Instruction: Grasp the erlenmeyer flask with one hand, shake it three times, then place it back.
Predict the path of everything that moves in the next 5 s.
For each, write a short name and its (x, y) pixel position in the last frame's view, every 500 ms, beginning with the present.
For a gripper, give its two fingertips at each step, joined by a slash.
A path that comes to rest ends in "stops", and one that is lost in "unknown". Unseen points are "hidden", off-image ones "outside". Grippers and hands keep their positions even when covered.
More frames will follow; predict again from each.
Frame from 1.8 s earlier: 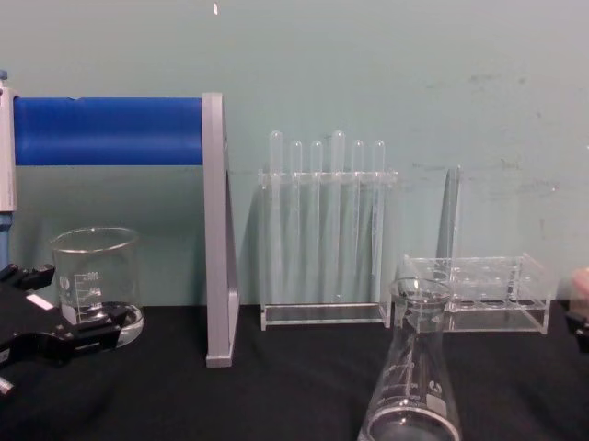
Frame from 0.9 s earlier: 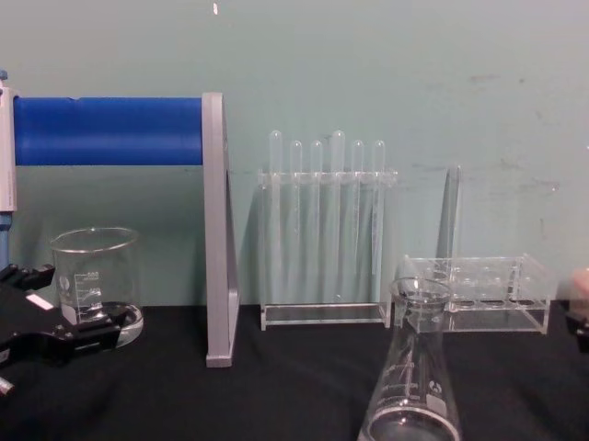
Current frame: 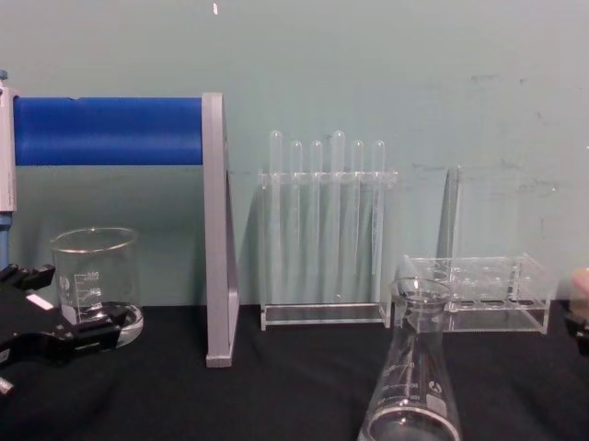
robot's right gripper: (573, 318)/outside (573, 317)/outside (536, 338)/outside (477, 360)/(537, 319) (440, 342)/(501, 304) (408, 338)/(468, 304) (386, 335)/(446, 302) (376, 333)/(437, 300) (373, 330)/(435, 297) (376, 328)/(432, 298) (389, 320)/(419, 304)

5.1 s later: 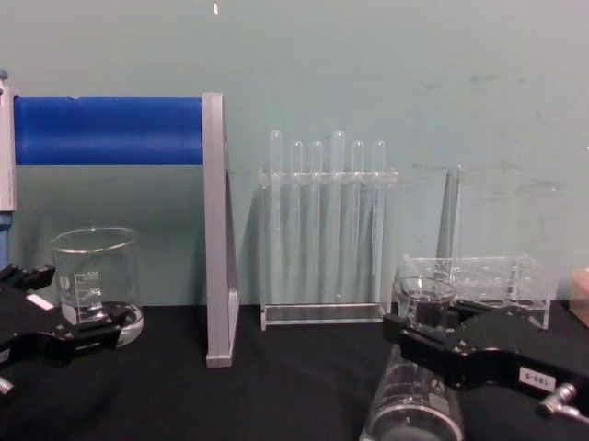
glass erlenmeyer flask: (415, 379) (428, 356) (438, 326) (438, 318) (399, 334) (342, 359) (340, 360) (436, 319) (525, 280) (502, 284) (431, 309)
robot's right gripper: (390, 320)/(418, 305) (404, 288)/(432, 275) (418, 237)/(448, 226) (420, 234)/(450, 223) (377, 252)/(408, 239) (306, 276)/(339, 258) (293, 285)/(326, 264) (407, 238)/(439, 226) (525, 205)/(558, 198) (512, 206)/(545, 198) (401, 228)/(433, 216)

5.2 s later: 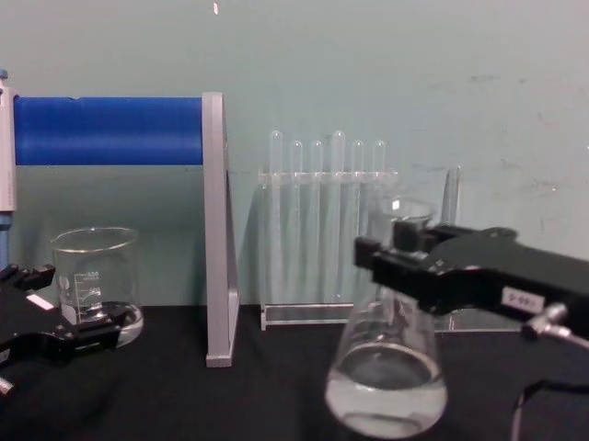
glass erlenmeyer flask: (390, 325) (335, 356) (402, 322) (470, 289) (537, 255) (549, 255) (477, 285) (405, 314) (388, 319) (407, 308) (483, 274)
robot's right gripper: (363, 244)/(395, 230) (299, 275)/(332, 256) (342, 252)/(374, 236) (441, 208)/(472, 198) (523, 184)/(556, 177) (536, 185)/(569, 178) (448, 205)/(479, 195) (367, 230)/(399, 216) (321, 261)/(353, 242) (365, 237)/(396, 222) (466, 198)/(498, 189)

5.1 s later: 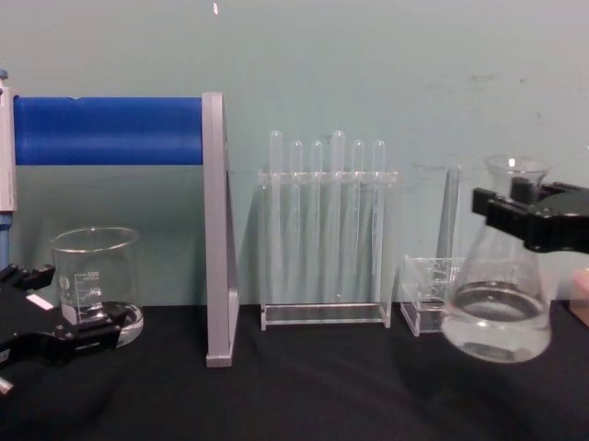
glass erlenmeyer flask: (501, 266) (491, 271) (482, 276) (463, 286) (450, 294) (437, 318) (418, 344) (407, 364) (404, 377) (403, 381) (403, 382)
robot's right gripper: (478, 195)/(511, 186) (532, 190)/(566, 182) (494, 197)/(527, 188) (433, 212)/(465, 202) (429, 214)/(461, 203) (414, 244)/(445, 233) (392, 271)/(423, 258) (383, 297)/(413, 283) (378, 313)/(408, 299) (377, 320)/(407, 305) (378, 320)/(408, 305)

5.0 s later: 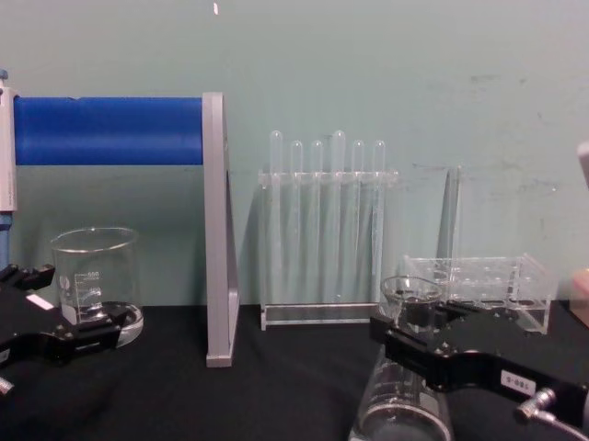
robot's right gripper: (378, 320)/(408, 305) (362, 327)/(423, 297) (360, 329)/(425, 297) (393, 349)/(456, 311) (453, 362)/(512, 316) (537, 297)/outside (564, 286)/outside (552, 293)/outside stops

